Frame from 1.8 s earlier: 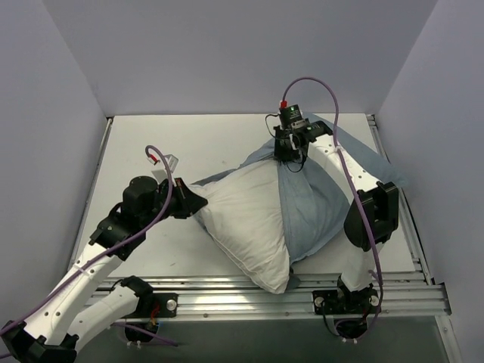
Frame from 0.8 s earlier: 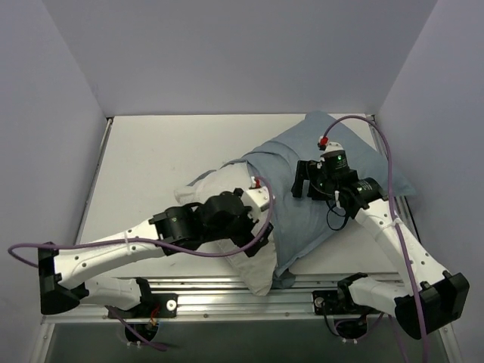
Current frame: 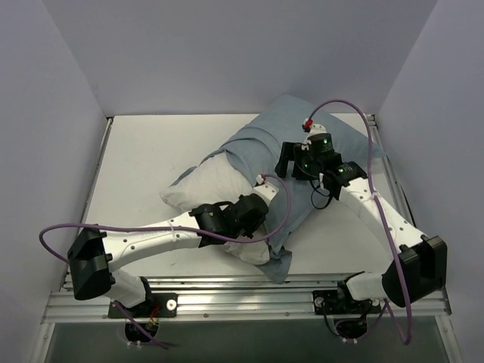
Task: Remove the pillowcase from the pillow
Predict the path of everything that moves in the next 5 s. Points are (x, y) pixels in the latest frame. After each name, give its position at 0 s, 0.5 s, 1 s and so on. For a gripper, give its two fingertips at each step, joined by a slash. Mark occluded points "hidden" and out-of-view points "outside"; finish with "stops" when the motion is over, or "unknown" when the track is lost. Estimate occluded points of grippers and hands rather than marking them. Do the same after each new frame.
white pillow: (262, 179) (263, 171) (265, 165) (263, 172) (262, 191) (265, 202) (264, 203) (262, 206) (249, 212) (242, 213) (242, 214)
blue-grey pillowcase: (290, 163) (292, 159) (293, 155) (290, 158) (286, 160) (285, 155) (292, 154) (300, 155) (304, 166) (304, 172) (309, 172)
robot's left gripper: (250, 219)/(250, 219) (242, 198)/(242, 198) (240, 198)/(240, 198) (217, 197)/(217, 197) (208, 221)/(220, 226) (208, 191)/(231, 195) (216, 201)/(231, 201) (221, 204)/(221, 204) (204, 199)/(204, 199) (193, 204)/(193, 204) (200, 164)/(228, 172)
robot's right gripper: (275, 170)/(298, 171) (257, 214)/(276, 207) (267, 208)/(267, 208) (308, 177)/(308, 177) (315, 177)/(321, 180) (300, 158)/(324, 158) (239, 162)/(259, 147) (240, 167)/(241, 166) (276, 131)/(276, 131) (294, 133)/(294, 133) (297, 115)/(322, 116)

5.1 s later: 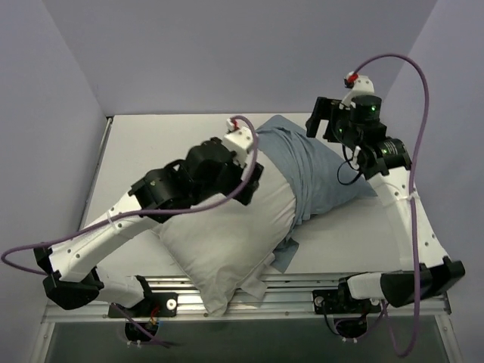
white pillow: (242, 214) (237, 216) (234, 212) (232, 203) (222, 202) (223, 215) (230, 224) (233, 228) (237, 238) (241, 235) (219, 225)
blue-grey pillowcase: (310, 172) (305, 170) (301, 168) (300, 169) (289, 167) (296, 162) (302, 173) (306, 174) (310, 181) (319, 170) (339, 149)
robot's left gripper: (227, 168)/(254, 185) (262, 208)/(279, 233) (263, 211)/(263, 212) (254, 195)/(255, 195) (219, 179)/(219, 179) (214, 206)/(214, 206) (198, 210)/(214, 216) (215, 168)/(238, 173) (249, 205)/(252, 206) (246, 208)/(246, 208) (211, 194)/(211, 194)
robot's right gripper: (307, 124)/(334, 127) (303, 176)/(329, 179) (292, 201)/(315, 203) (293, 200)/(298, 201) (322, 159)/(322, 159) (328, 166)/(328, 166) (352, 151)/(365, 161) (300, 140)/(324, 143) (265, 169)/(287, 162) (302, 148)/(302, 148) (379, 89)/(379, 89)

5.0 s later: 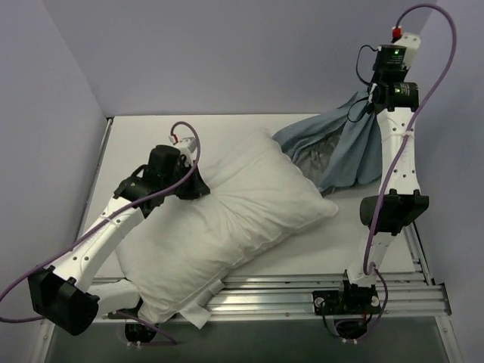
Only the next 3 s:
white pillow: (217, 225) (184, 191) (181, 189) stops
blue-grey pillowcase: (340, 147) (379, 129) (340, 171) (305, 209) stops
robot's left gripper: (207, 191)/(207, 191) (170, 150)/(170, 149) (174, 141)/(177, 140) (136, 147)/(163, 140) (44, 158)/(83, 142) (10, 172)/(53, 153) (14, 174)/(58, 156)
robot's right gripper: (383, 87)/(383, 87) (392, 56)/(392, 56) (274, 189)/(274, 189) (231, 223)/(255, 217) (329, 108)/(363, 120) (432, 128)/(473, 151) (434, 136)/(477, 158)

